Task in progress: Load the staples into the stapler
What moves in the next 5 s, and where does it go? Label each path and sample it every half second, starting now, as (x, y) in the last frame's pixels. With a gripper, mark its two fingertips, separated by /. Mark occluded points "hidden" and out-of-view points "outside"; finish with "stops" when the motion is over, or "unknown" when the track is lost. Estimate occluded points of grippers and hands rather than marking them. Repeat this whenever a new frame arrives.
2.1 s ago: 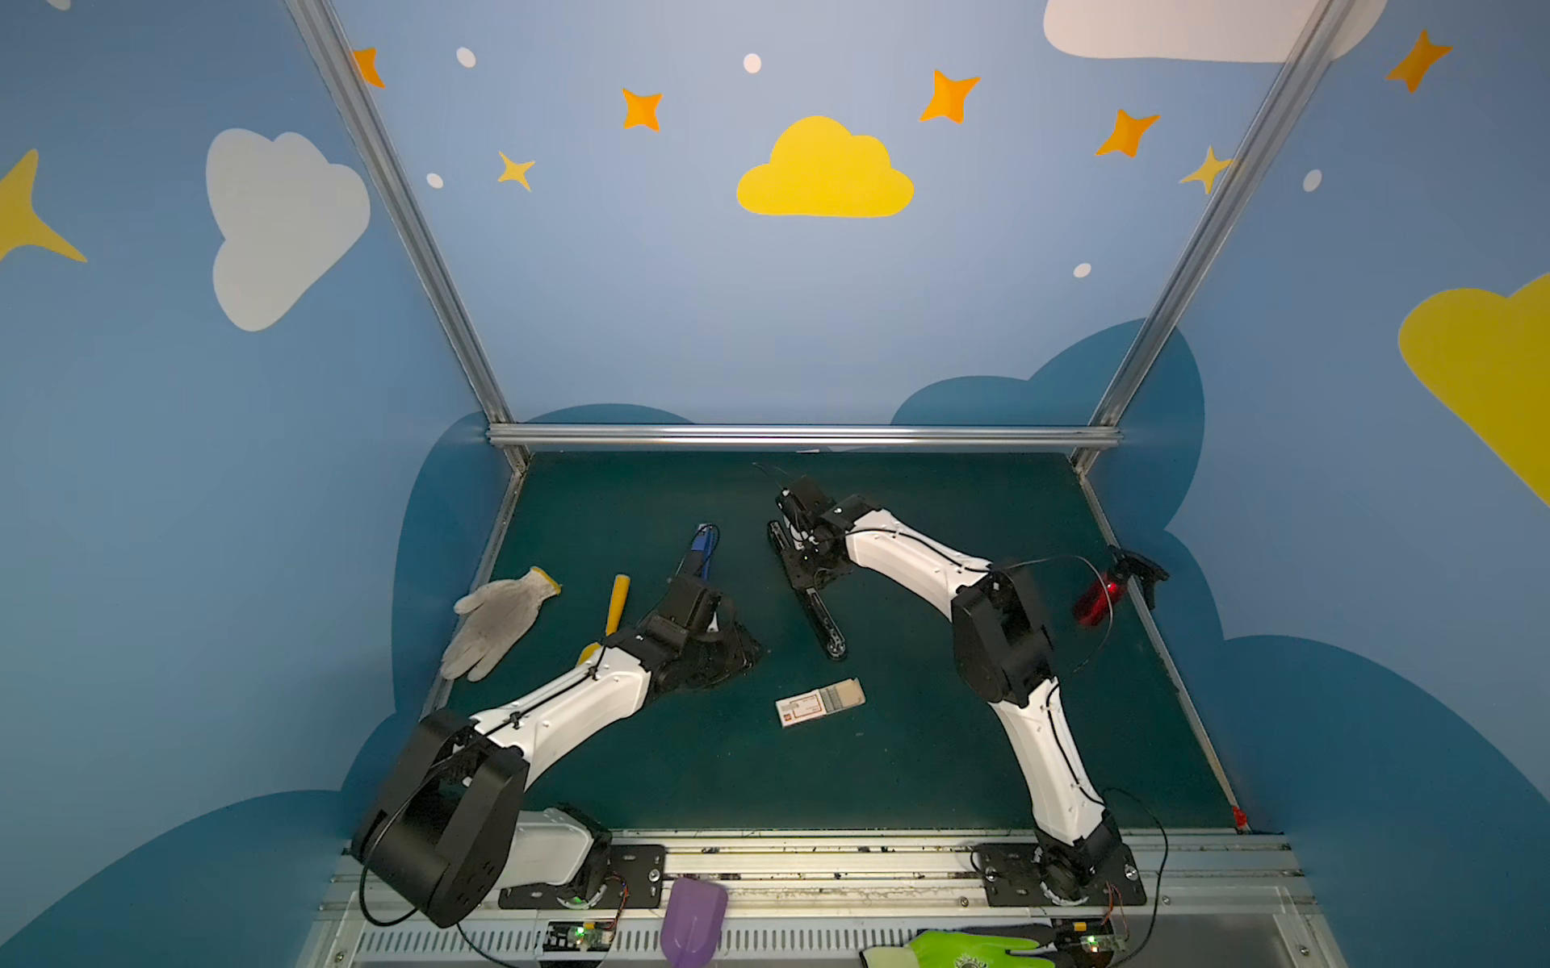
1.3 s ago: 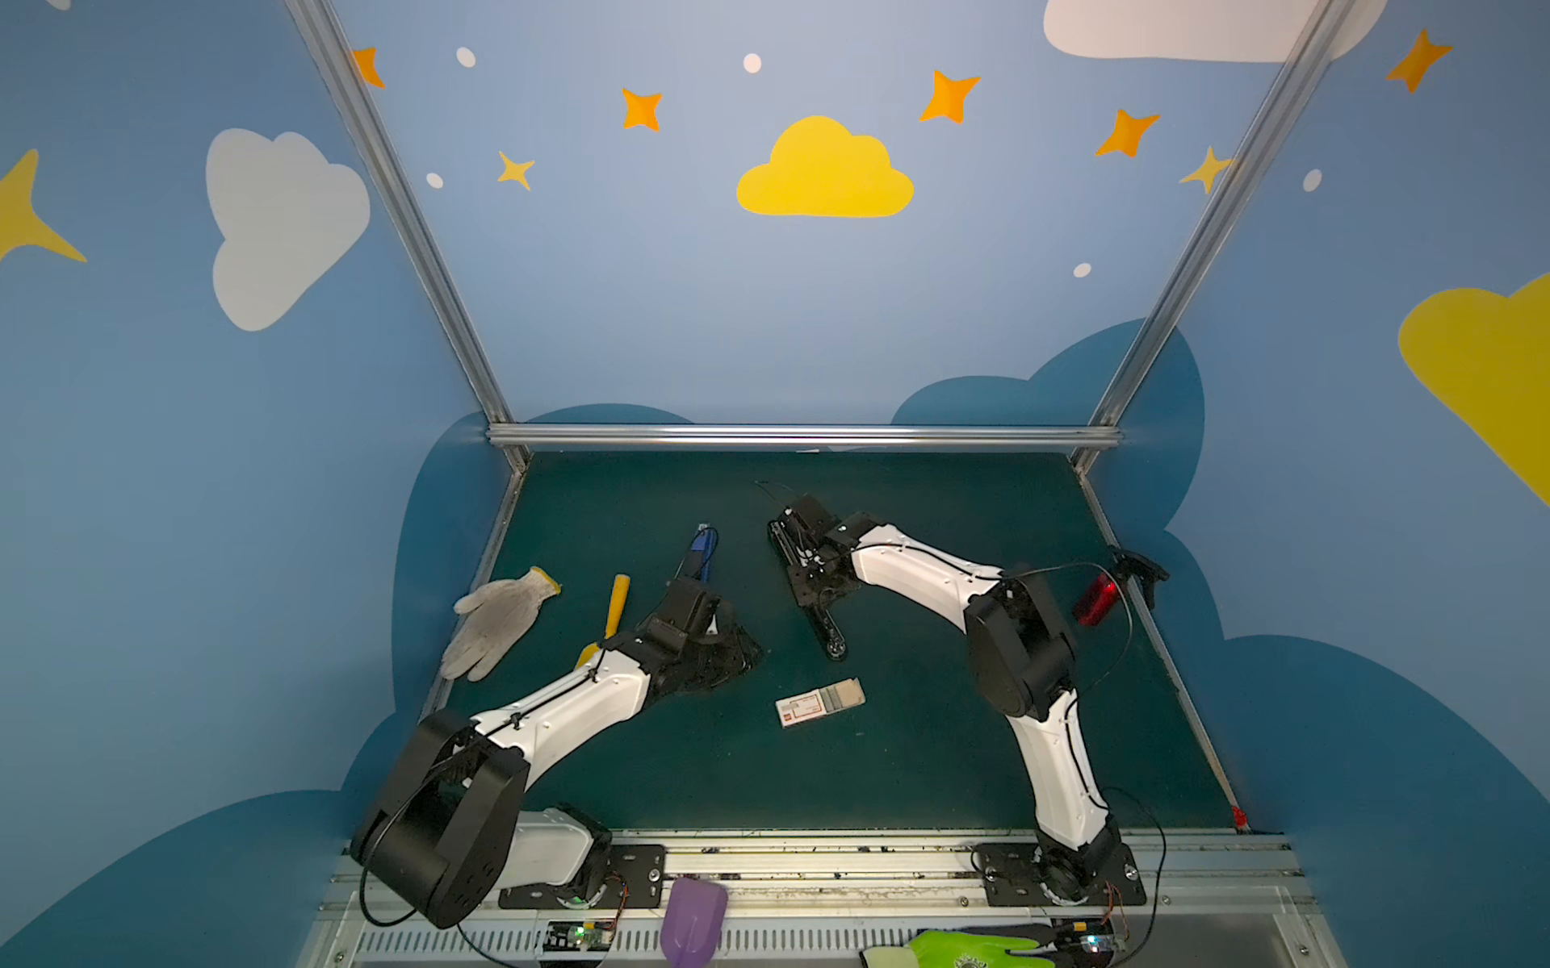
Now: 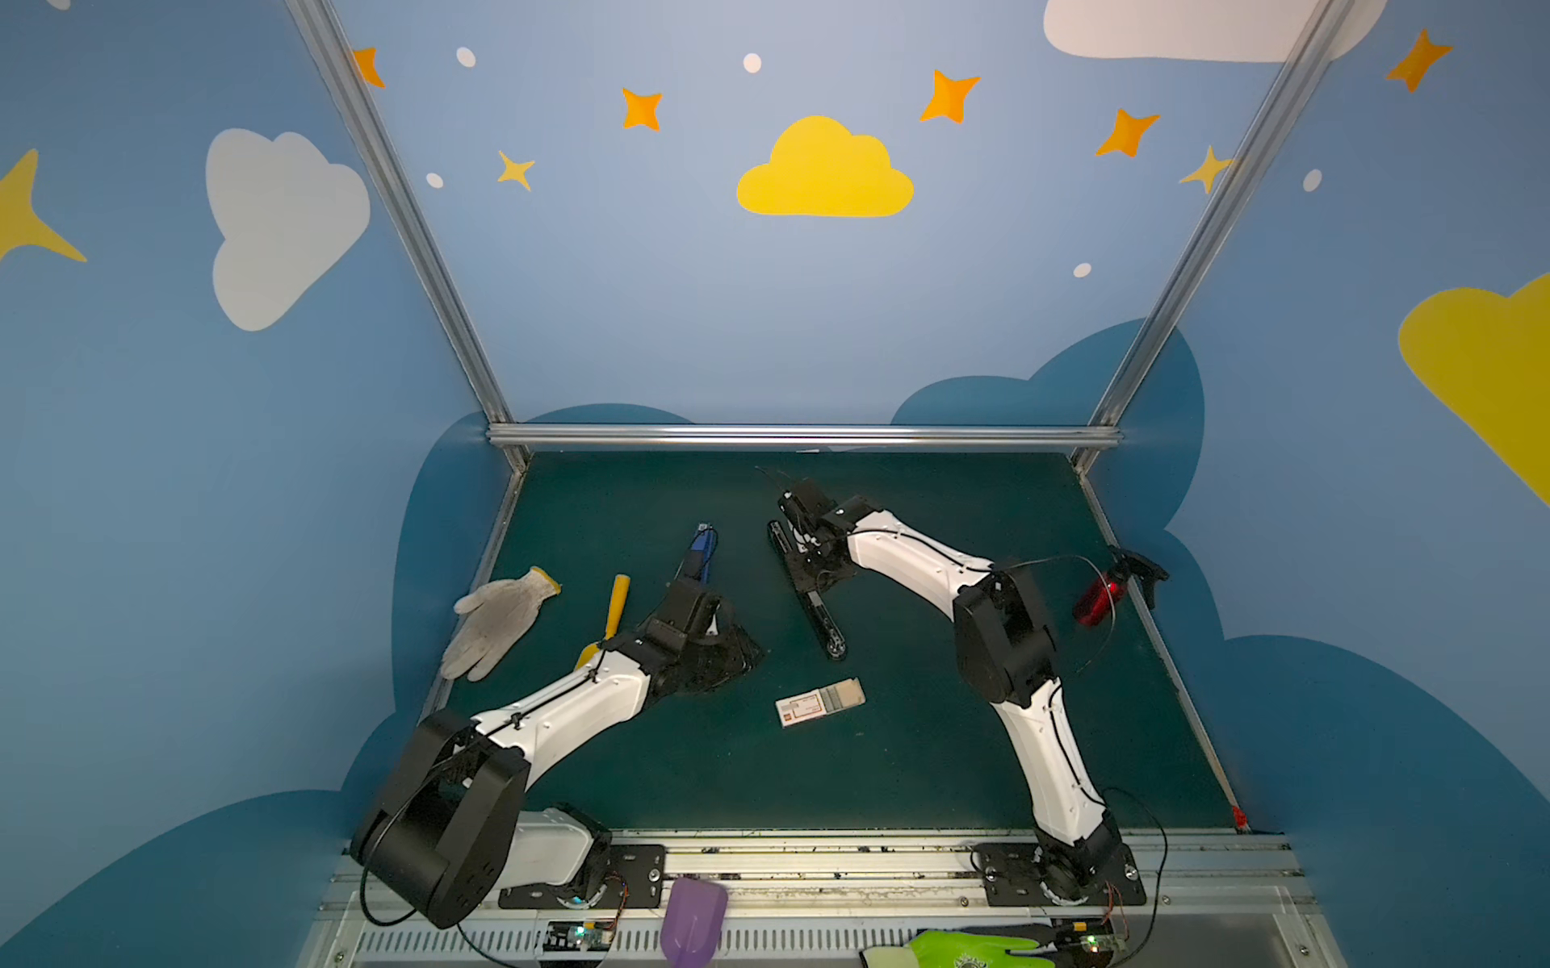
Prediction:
left gripper: (753, 665)/(760, 649) (753, 665)/(762, 649) (758, 665)/(766, 649) (785, 649)/(792, 632) (800, 659)/(816, 652) (769, 656)/(789, 658) (767, 618)/(784, 624) (808, 579)/(826, 586) (806, 586)/(826, 593) (806, 600)/(824, 609) (806, 605)/(823, 614)
right gripper: (816, 590)/(811, 583) (820, 607)/(815, 599) (823, 628)/(818, 620) (845, 617)/(838, 605) (875, 638)/(867, 626) (878, 639)/(870, 627) (882, 624)/(874, 613) (892, 609)/(883, 596) (881, 600)/(867, 578) (865, 580)/(855, 556) (858, 574)/(851, 550)

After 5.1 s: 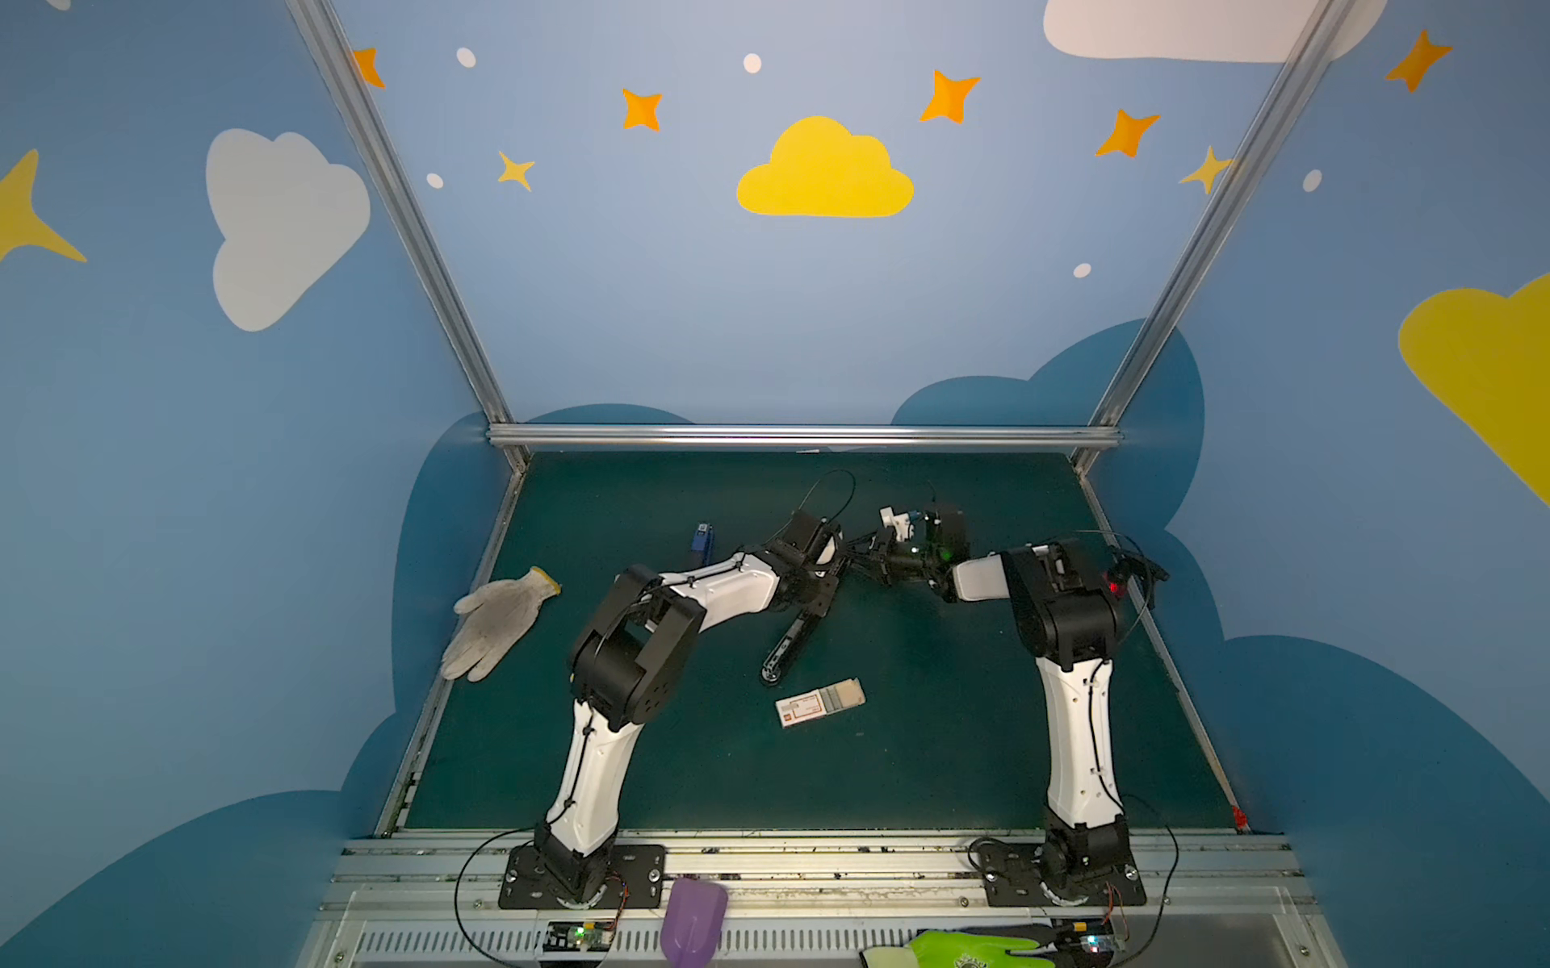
left gripper: (806, 605)/(823, 615) (783, 621)/(802, 631) (748, 653)/(765, 665) (745, 650)/(760, 662) (749, 650)/(764, 662) (756, 651)/(771, 663) stops
right gripper: (857, 574)/(850, 549) (856, 565)/(851, 543) (857, 557)/(852, 540) (857, 553)/(852, 538) (857, 550)/(852, 536) (852, 543)/(847, 528) (838, 536)/(834, 521) (820, 540)/(813, 527) (808, 549)/(799, 539) (802, 557)/(792, 548) (799, 562)/(789, 552)

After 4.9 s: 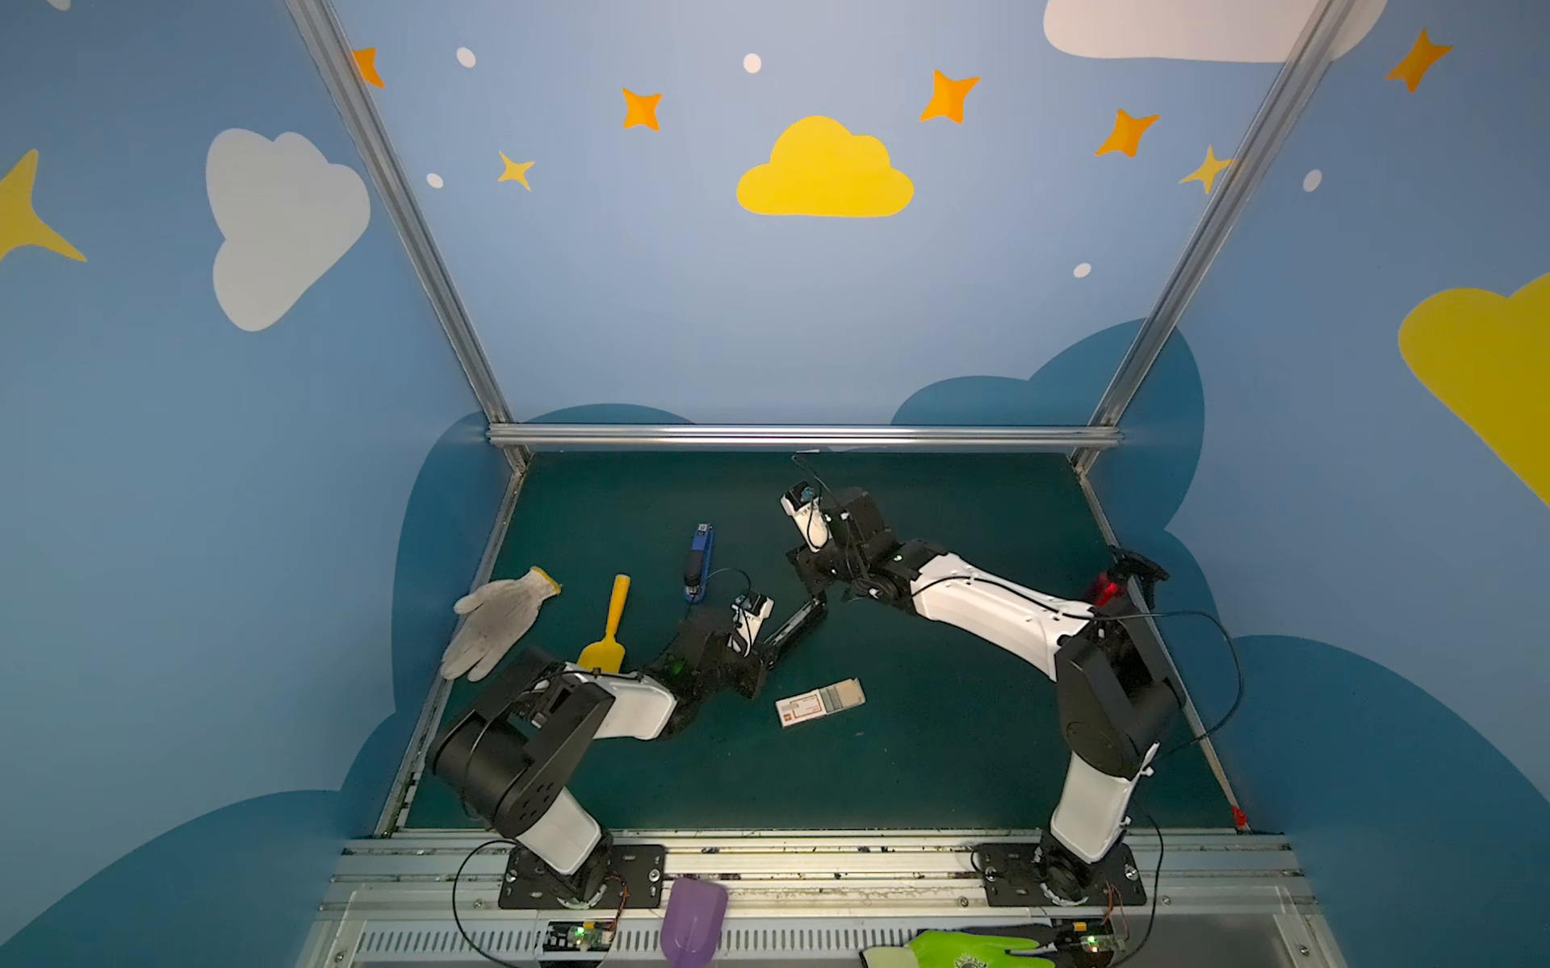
black stapler: (792, 617) (790, 617) (787, 612) (787, 615) (786, 614) (783, 613) (782, 615) (782, 599) (785, 574) stops
left gripper: (763, 644)/(777, 656) (763, 639)/(775, 653) (763, 627)/(773, 644) (763, 626)/(773, 643) (764, 623)/(774, 639) (765, 620)/(777, 635) (768, 622)/(780, 636) (768, 612)/(784, 620) (765, 595)/(783, 603) stops
right gripper: (799, 561)/(790, 552) (797, 564)/(787, 554) (797, 571)/(787, 561) (794, 582)/(785, 572) (793, 589)/(783, 579) (788, 598)/(780, 587) (787, 607)/(780, 595) (797, 650)/(784, 628) (823, 653)/(813, 629) (844, 644)/(833, 620) (851, 646)/(842, 622)

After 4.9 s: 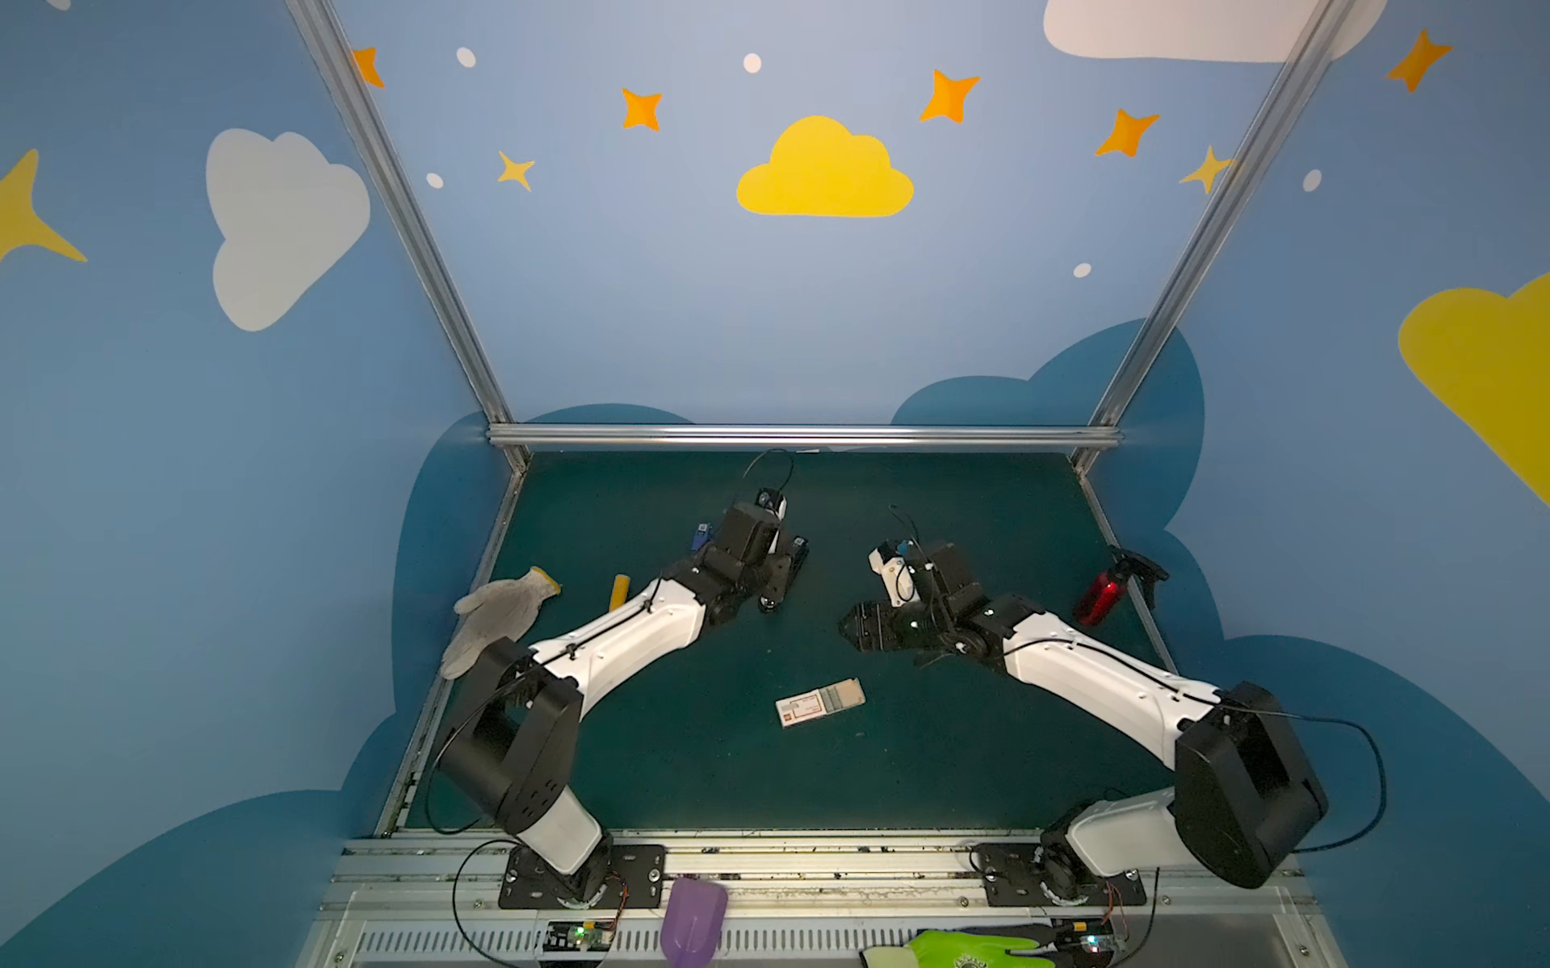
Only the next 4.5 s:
left gripper: (768, 588)/(785, 595) (771, 579)/(792, 586) (773, 574)/(797, 578) (773, 574)/(797, 576) (768, 590)/(794, 594) (765, 599)/(792, 604) (766, 603)/(785, 588) (740, 644)/(751, 596) (555, 650)/(654, 640) (557, 632)/(651, 620)
right gripper: (850, 646)/(840, 622) (856, 648)/(846, 623) (860, 651)/(850, 627) (860, 649)/(850, 627) (860, 650)/(850, 628) (860, 652)/(850, 629) (863, 655)/(853, 631) (881, 658)/(876, 635) (947, 625)/(1034, 610) (983, 627)/(1073, 620)

